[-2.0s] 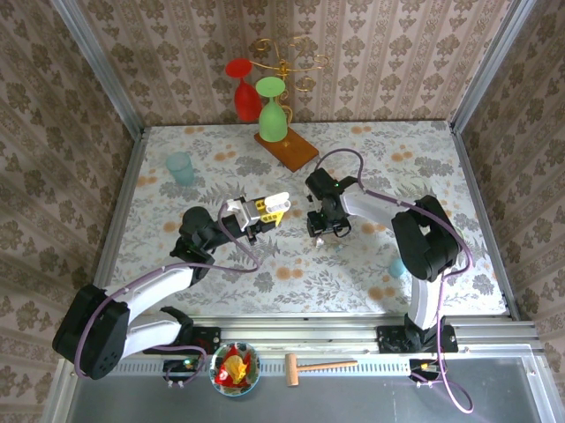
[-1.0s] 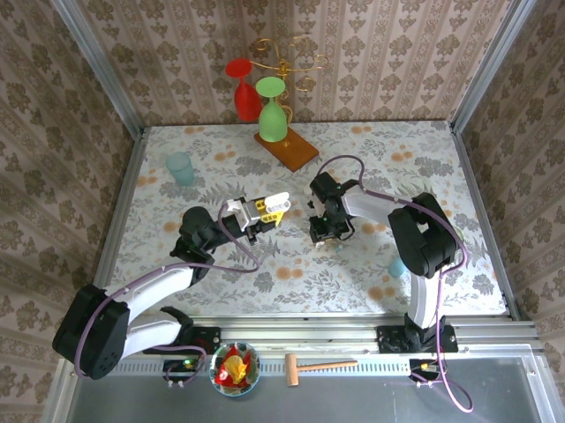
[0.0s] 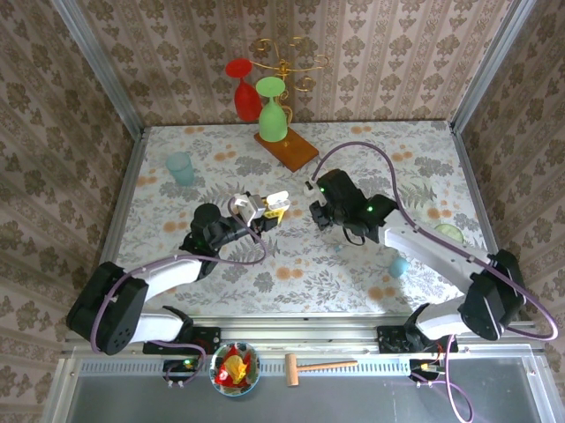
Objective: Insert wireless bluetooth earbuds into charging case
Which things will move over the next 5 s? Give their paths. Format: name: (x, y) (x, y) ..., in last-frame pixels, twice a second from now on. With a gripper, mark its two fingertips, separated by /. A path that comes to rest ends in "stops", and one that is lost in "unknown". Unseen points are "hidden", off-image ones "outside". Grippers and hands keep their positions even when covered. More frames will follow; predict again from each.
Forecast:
right gripper: (316, 219)/(319, 216) (300, 213)/(302, 209) (284, 207)/(286, 203) (279, 203)/(281, 200) (282, 202)/(289, 192) (293, 202)/(306, 184) (308, 203)/(317, 189) (324, 204)/(328, 193) (333, 206)/(335, 197) (335, 210)/(337, 202) (343, 227)/(347, 225)

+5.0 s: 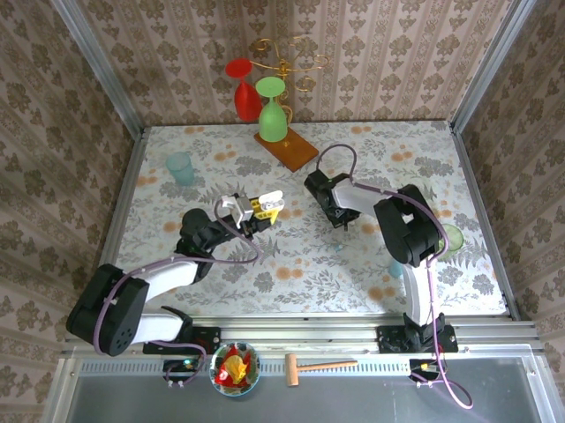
right gripper: (343, 227)/(347, 225) (328, 238)/(334, 236) (325, 236)/(329, 231) (323, 234)/(325, 225) (322, 227)/(324, 219) (323, 225)/(325, 217) (327, 230)/(329, 223) (328, 231)/(335, 226) (331, 232)/(338, 229) (332, 229)/(337, 226) (332, 221)/(335, 218)

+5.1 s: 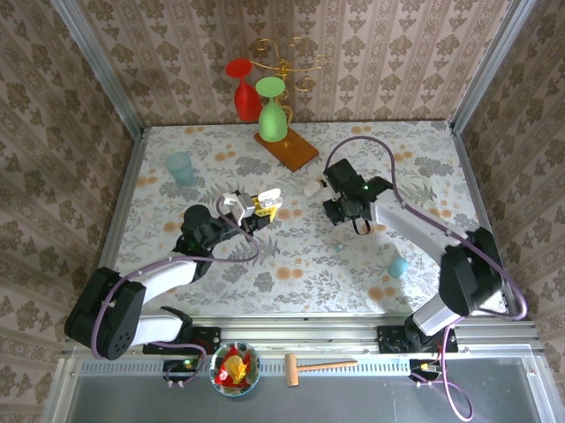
white charging case: (270, 198) (273, 200) (276, 201) (277, 201) (278, 200) (278, 200) (279, 197) (284, 206) (285, 209) (288, 216) (291, 226)
white earbud: (275, 201) (277, 202) (279, 204) (281, 204) hidden hidden (284, 198) (289, 207) hidden hidden hidden
left gripper: (267, 196)/(277, 208) (271, 196)/(281, 209) (274, 197)/(284, 210) (276, 197)/(286, 211) (277, 197)/(287, 210) (277, 197)/(287, 210) (277, 194)/(287, 207) (282, 201)/(290, 215) (282, 203)/(288, 215) (284, 209)/(291, 223) (288, 216)/(295, 232)
right gripper: (332, 219)/(335, 217) (314, 214)/(316, 211) (296, 208)/(298, 205) (284, 204)/(286, 201) (282, 204)/(284, 201) (279, 206)/(281, 202) (292, 194)/(308, 182) (289, 193)/(295, 186) (297, 205)/(300, 199) (299, 217)/(301, 209) (298, 229)/(299, 217)

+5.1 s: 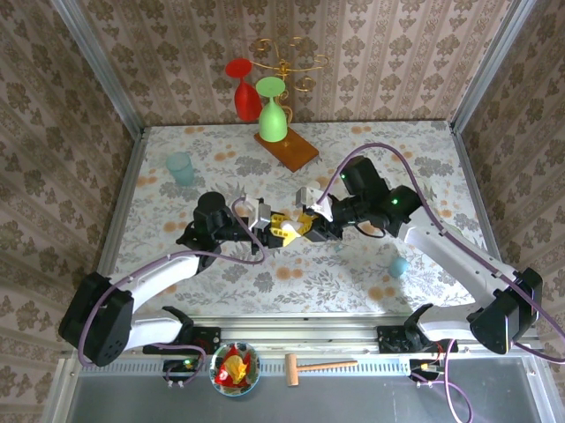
white charging case: (291, 227) hidden hidden hidden (343, 188) stops
left gripper: (289, 218)/(296, 234) (283, 203)/(298, 231) (281, 196)/(301, 231) (285, 202)/(304, 236) (290, 206)/(307, 241) (292, 208)/(309, 243) (293, 207)/(310, 242) (284, 203)/(301, 229) (254, 203)/(272, 211) (281, 218)/(288, 229) (286, 218)/(293, 229)
right gripper: (298, 232)/(298, 219) (326, 204)/(327, 194) (349, 192)/(351, 183) (366, 204)/(369, 194) (379, 231)/(388, 228) (384, 261)/(403, 268) (388, 265)/(405, 268) (360, 261)/(370, 257) (312, 252)/(315, 241) (291, 239)/(294, 226) (288, 239)/(291, 225)

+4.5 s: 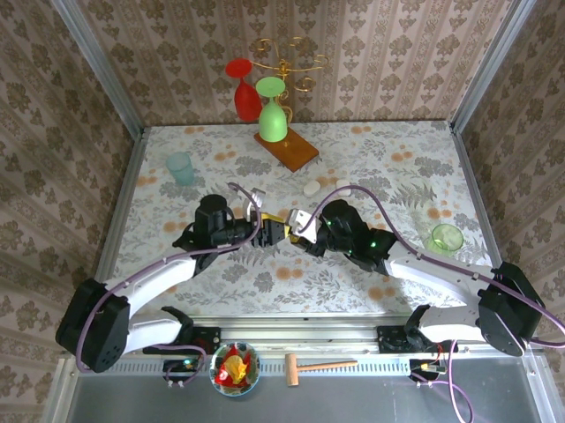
left gripper: (282, 219)/(290, 230) (286, 218)/(293, 229) (286, 217)/(293, 228) (287, 214)/(292, 224) stops
right gripper: (290, 238)/(292, 225) (288, 239)/(291, 226) (288, 238)/(290, 225) (287, 235)/(290, 222) (285, 232)/(288, 219) (286, 230)/(288, 217) (287, 229)/(290, 216) (290, 226)/(292, 213) (291, 224)/(293, 211) (291, 226)/(295, 210) (291, 234)/(301, 206)

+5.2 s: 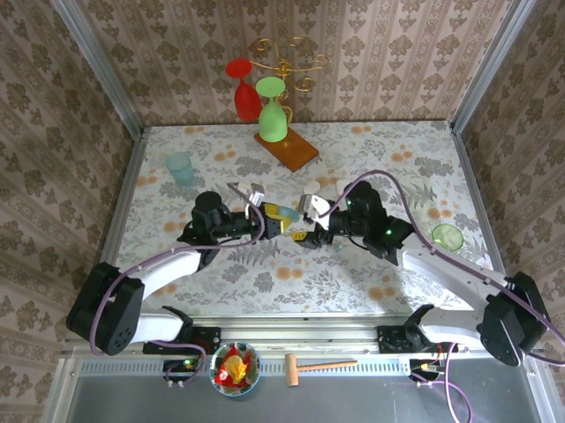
left gripper: (284, 209)/(291, 221) (285, 206)/(290, 226) (286, 203)/(291, 228) (288, 200)/(291, 230) stops
right gripper: (291, 236)/(303, 205) (304, 228)/(311, 199) (299, 225)/(304, 201) (294, 222)/(298, 203) (295, 220)/(299, 201) (295, 220)/(300, 201) (295, 219)/(300, 200) stops

